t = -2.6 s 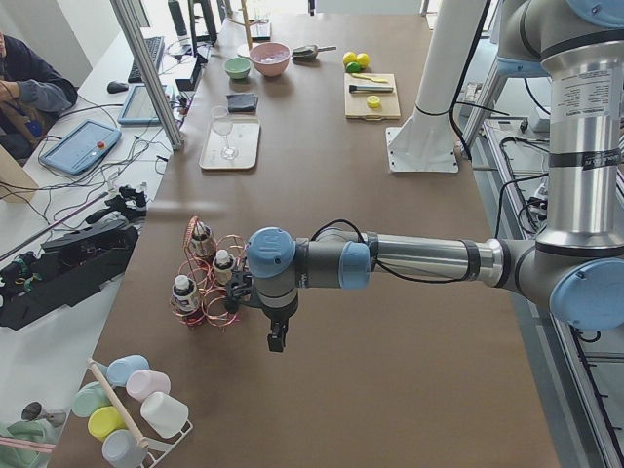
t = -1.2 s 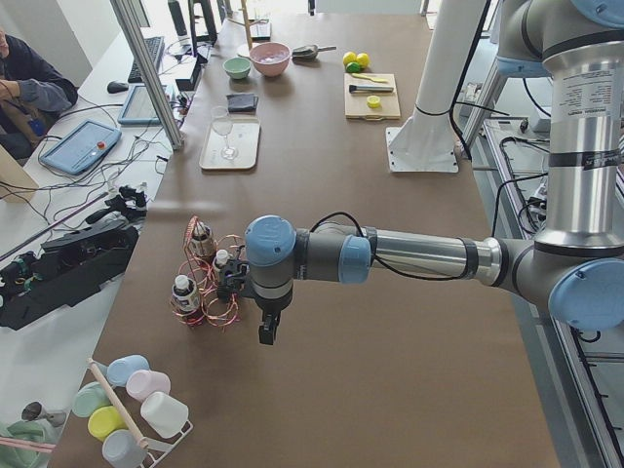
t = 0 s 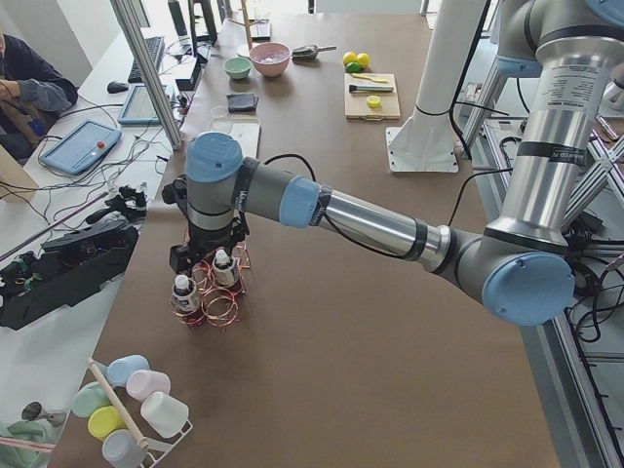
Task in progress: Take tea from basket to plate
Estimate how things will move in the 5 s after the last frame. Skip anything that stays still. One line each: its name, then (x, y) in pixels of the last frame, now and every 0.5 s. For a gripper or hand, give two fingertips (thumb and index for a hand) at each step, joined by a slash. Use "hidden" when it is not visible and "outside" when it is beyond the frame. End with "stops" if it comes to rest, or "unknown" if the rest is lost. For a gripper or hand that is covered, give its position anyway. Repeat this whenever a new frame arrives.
copper wire basket: (212, 278) (212, 278) (212, 278) (212, 278) (212, 278) (212, 278) (212, 278) (212, 278) (212, 278) (213, 271) (215, 263)
white-capped tea bottle: (203, 245) (203, 245) (203, 245) (203, 245) (203, 245) (203, 245) (203, 245) (203, 245) (203, 245) (202, 238) (202, 231)
white-capped tea bottle: (187, 299) (187, 299) (187, 299) (187, 299) (187, 299) (187, 299) (187, 299) (187, 299) (187, 299) (188, 292) (189, 284)
white-capped tea bottle: (227, 272) (227, 272) (227, 272) (227, 272) (227, 272) (227, 272) (227, 272) (227, 272) (227, 272) (227, 265) (227, 256)
robot's left gripper: (188, 274)/(225, 256) (148, 268)/(191, 260) (141, 253)/(182, 252) (161, 243)/(198, 241) (171, 236)/(207, 234) (183, 237)/(219, 235) (175, 234)/(211, 232) (175, 235)/(208, 234) (187, 239)/(199, 239) (188, 239)/(197, 239) (187, 225)/(196, 225)

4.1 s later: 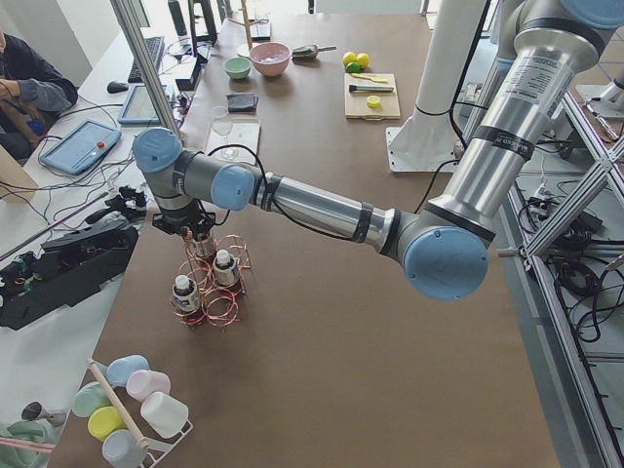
copper wire basket: (212, 278) (213, 270) (215, 262) (218, 250) (222, 227) (235, 203) (259, 176) (283, 149) (293, 136) (301, 129) (312, 123)
white-capped tea bottle: (203, 245) (202, 238) (202, 230) (203, 219) (208, 197) (220, 175) (244, 151) (267, 128) (279, 117) (290, 111) (302, 106)
white-capped tea bottle: (187, 299) (188, 291) (189, 283) (192, 271) (198, 248) (212, 223) (239, 195) (265, 168) (276, 154) (284, 145) (295, 138)
white-capped tea bottle: (227, 272) (227, 264) (227, 255) (229, 243) (235, 221) (248, 198) (270, 171) (293, 145) (303, 134) (312, 129) (322, 124)
seated person's hand: (3, 84)/(0, 93) (3, 83)/(0, 92) (3, 82)/(0, 91) (3, 82)/(0, 91) (3, 82)/(0, 91) (4, 92)/(3, 100) (6, 115)/(9, 124) (9, 138)/(15, 148) (11, 145)/(17, 156) (15, 146)/(19, 156) (19, 146)/(22, 157)
robot's left gripper: (188, 240)/(198, 239) (188, 238)/(197, 238) (187, 224)/(196, 224) (194, 200)/(203, 199) (199, 174)/(208, 174) (213, 150)/(222, 150) (240, 118)/(248, 118) (264, 101)/(271, 100) (281, 89)/(288, 89) (293, 78)/(300, 79) (305, 79)/(312, 79)
robot's right gripper: (312, 13)/(311, 3) (312, 13)/(311, 3) (312, 12)/(311, 2) (312, 10)/(311, 0) (312, 8)/outside (312, 6)/outside (311, 7)/outside (305, 9)/(300, 2) (299, 19)/(288, 14) (296, 31)/(282, 28) (295, 43)/(280, 40)

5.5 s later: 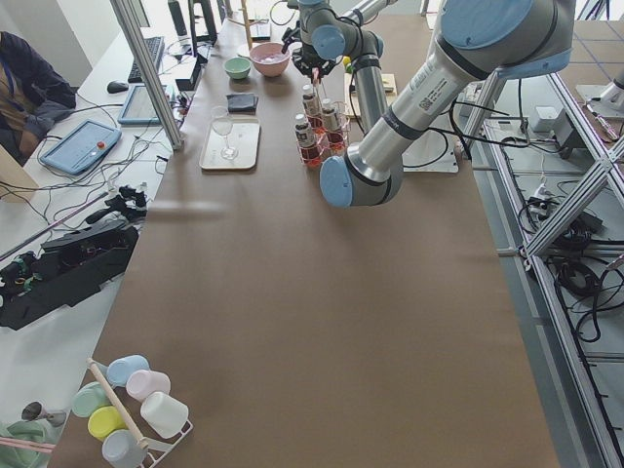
copper wire basket: (321, 127) (321, 129) (321, 131) (321, 131) (321, 131) (321, 131) (321, 131) (321, 131) (321, 131) (317, 130) (305, 127)
white-capped tea bottle: (312, 108) (311, 110) (311, 111) (311, 111) (311, 111) (311, 111) (311, 110) (310, 106) (305, 91) (285, 78) (256, 82)
white-capped tea bottle: (306, 140) (306, 142) (306, 143) (306, 143) (306, 143) (306, 143) (306, 143) (306, 143) (306, 143) (302, 143) (291, 141)
white-capped tea bottle: (332, 126) (332, 127) (331, 128) (331, 128) (331, 128) (331, 128) (331, 128) (331, 128) (331, 128) (327, 127) (316, 125)
robot's right gripper: (299, 55)/(283, 52) (304, 65)/(288, 63) (311, 79)/(293, 75) (313, 87)/(296, 83) (313, 90)/(295, 86) (312, 93)/(297, 89) (312, 95)/(299, 91) (309, 94)/(302, 92) (300, 68)/(293, 66) (277, 47)/(271, 45) (251, 55)/(246, 52)

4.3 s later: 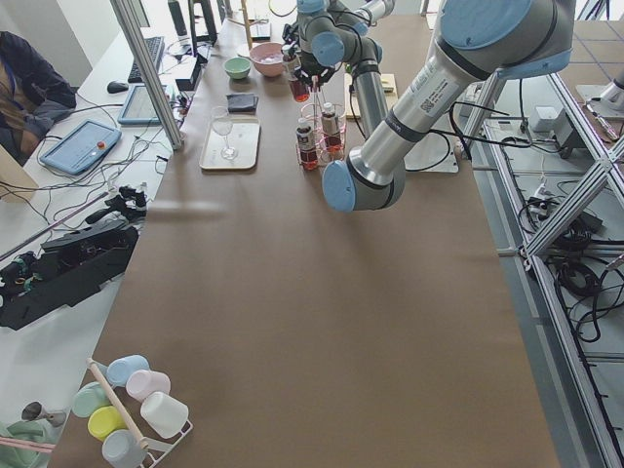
copper wire basket: (321, 131) (310, 128) (298, 125) (285, 136) (271, 150) (257, 163) (232, 207) (210, 247) (198, 270) (200, 278) (201, 285)
white-capped tea bottle: (295, 76) (266, 81) (237, 85) (230, 93) (228, 101) (226, 109) stops
white-capped tea bottle: (306, 143) (295, 142) (284, 141) (270, 154) (257, 171) (244, 188) (211, 233) (184, 271) (170, 294) (170, 301) (171, 308)
white-capped tea bottle: (331, 128) (320, 126) (309, 124) (295, 133) (281, 145) (266, 156) (242, 203) (220, 241) (208, 264) (209, 272) (211, 279)
seated person's hand: (20, 146)/(23, 156) (21, 145)/(24, 155) (22, 144)/(25, 153) (22, 144)/(25, 153) (22, 144)/(25, 153) (22, 144)/(25, 153) (22, 144)/(25, 153) (20, 145)/(23, 154) (16, 136)/(18, 146) (9, 116)/(9, 126) (2, 95)/(0, 106)
robot's left gripper: (311, 92)/(318, 91) (304, 89)/(310, 88) (296, 84)/(302, 84) (279, 83)/(286, 82) (253, 89)/(261, 88) (229, 118)/(237, 116) (208, 166)/(217, 164) (179, 211)/(189, 211) (167, 237)/(176, 236) (165, 245)/(174, 245) (166, 250)/(175, 250)
robot's right gripper: (286, 51)/(279, 49) (262, 50)/(257, 47) (230, 63)/(225, 59) (213, 71)/(210, 67) (217, 84)/(214, 80) (218, 89)/(215, 85) (220, 89)/(214, 80) (219, 78)/(211, 69) (219, 61)/(213, 50) (226, 31)/(226, 17) (251, 3)/outside

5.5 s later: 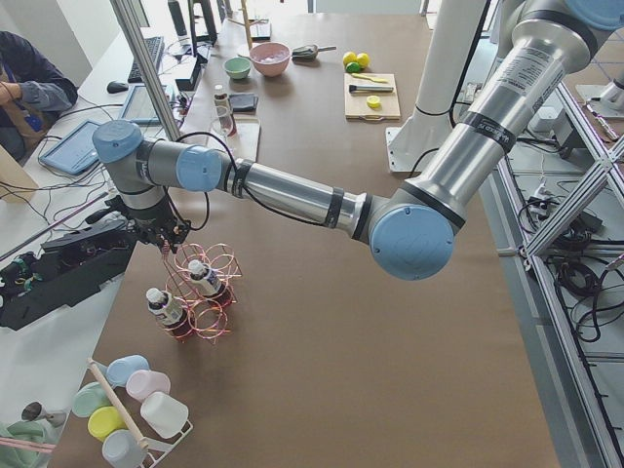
robot's left gripper: (167, 252)/(176, 252) (160, 250)/(182, 250) (145, 244)/(184, 244) (139, 268)/(182, 259) (174, 327)/(212, 304) (210, 345)/(229, 308) (220, 340)/(230, 302) (244, 325)/(250, 288) (266, 329)/(270, 292) (268, 334)/(273, 297) (267, 334)/(272, 297)
robot's right gripper: (289, 3)/outside (318, 9)/(317, 1) (322, 13)/(320, 5) (319, 7)/outside stops

